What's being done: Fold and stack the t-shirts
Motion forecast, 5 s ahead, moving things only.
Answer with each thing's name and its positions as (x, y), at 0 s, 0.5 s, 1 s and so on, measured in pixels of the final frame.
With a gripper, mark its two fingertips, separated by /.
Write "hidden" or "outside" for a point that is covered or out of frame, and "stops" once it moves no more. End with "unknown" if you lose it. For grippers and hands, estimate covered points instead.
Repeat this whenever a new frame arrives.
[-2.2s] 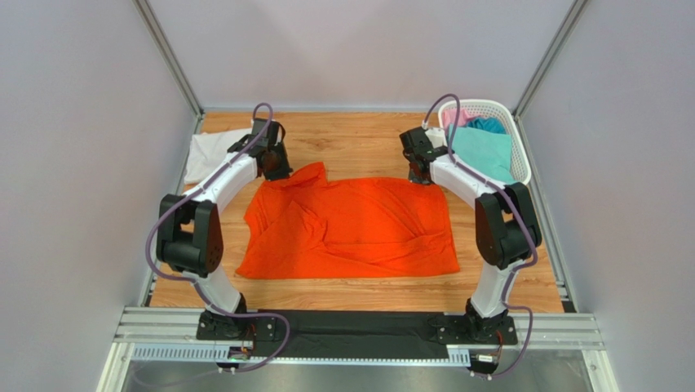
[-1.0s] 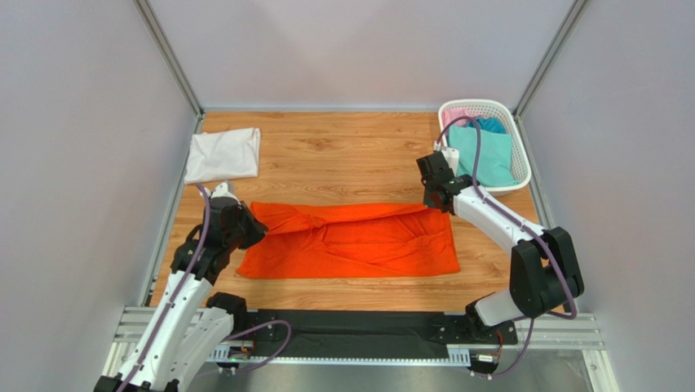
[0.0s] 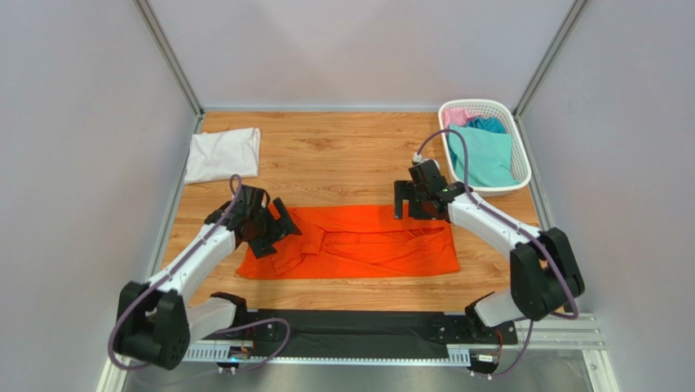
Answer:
orange t-shirt: (349, 241) (355, 234) (362, 232) (362, 239) (362, 239) (362, 239) (362, 239) (361, 238) (358, 221) (356, 208) (355, 205)
robot's left gripper: (277, 250)/(300, 233) (301, 217)/(323, 201) (344, 172)/(366, 162) (336, 188)/(361, 182) (327, 235)/(355, 237) (329, 319)/(352, 324) (346, 330)/(355, 331) (347, 331)/(347, 331) (351, 281)/(351, 281) (339, 243)/(339, 243) (330, 227)/(330, 227)
robot's right gripper: (397, 215)/(428, 215) (396, 227)/(425, 227) (366, 293)/(393, 284) (364, 287)/(392, 276) (391, 301)/(421, 291) (406, 317)/(433, 312) (409, 322)/(428, 319) (411, 316)/(411, 316) (400, 271)/(400, 271) (387, 223)/(387, 222) (379, 205)/(379, 205)

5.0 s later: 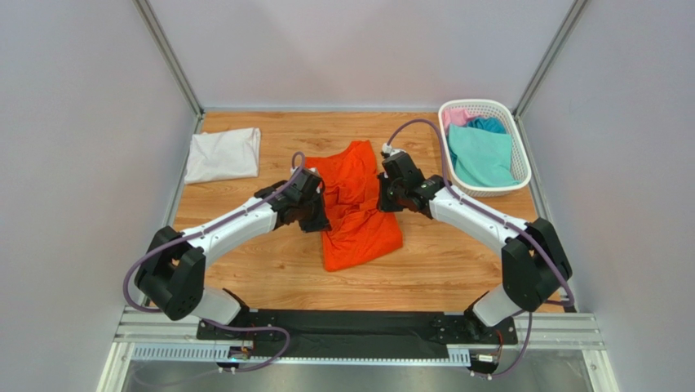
orange t-shirt: (355, 205) (354, 203) (354, 203) (354, 203) (354, 203) (353, 203) (360, 218) (366, 227) (367, 220) (368, 217) (369, 210)
robot's left gripper: (330, 228)/(330, 228) (328, 219)/(330, 219) (313, 213)/(339, 206) (311, 270)/(333, 265) (330, 267)/(334, 266) (333, 266)/(333, 266) (331, 280)/(331, 280) (327, 266)/(327, 266) (328, 231)/(328, 231) (333, 202)/(333, 202) (335, 185)/(335, 185)
robot's right gripper: (379, 206)/(379, 206) (379, 200)/(380, 200) (368, 198)/(396, 199) (386, 237)/(411, 238) (393, 240)/(410, 242) (393, 243)/(399, 244) (402, 261)/(403, 261) (408, 262)/(409, 262) (407, 239)/(408, 239) (405, 208)/(406, 208) (402, 187)/(402, 187)

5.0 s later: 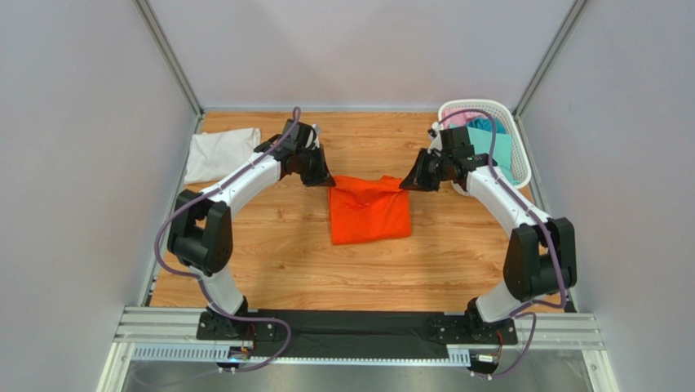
orange t-shirt: (369, 210) (365, 201) (364, 200) (364, 198) (364, 197) (364, 197) (364, 197) (364, 196) (359, 193) (326, 184) (289, 167)
robot's left gripper: (334, 184)/(334, 184) (332, 178)/(332, 178) (313, 173)/(338, 165) (328, 175)/(352, 168) (327, 182)/(350, 174) (322, 172)/(346, 164) (309, 197)/(334, 189) (319, 207)/(339, 200) (337, 198)/(340, 197) (310, 184)/(310, 184) (265, 151)/(265, 151)
robot's right gripper: (402, 186)/(402, 186) (394, 177)/(396, 178) (384, 166)/(407, 175) (369, 170)/(391, 177) (367, 169)/(389, 177) (376, 158)/(399, 165) (414, 191)/(442, 198) (427, 211)/(456, 219) (429, 218)/(460, 224) stops

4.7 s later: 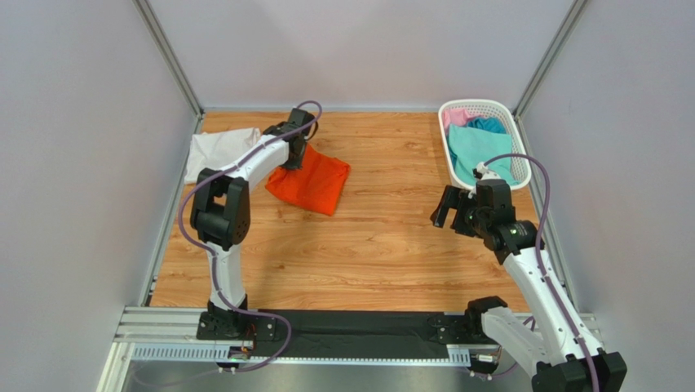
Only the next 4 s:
orange t-shirt: (309, 179) (274, 158) (251, 146) (235, 142) (227, 146) (223, 150) stops
robot's left gripper: (286, 167)/(286, 167) (252, 140)/(252, 140) (228, 125)/(228, 125) (220, 122)/(220, 122) (204, 133)/(204, 133) (182, 147)/(201, 145) (182, 154)/(207, 143) (206, 164)/(230, 150) (240, 174)/(268, 161)

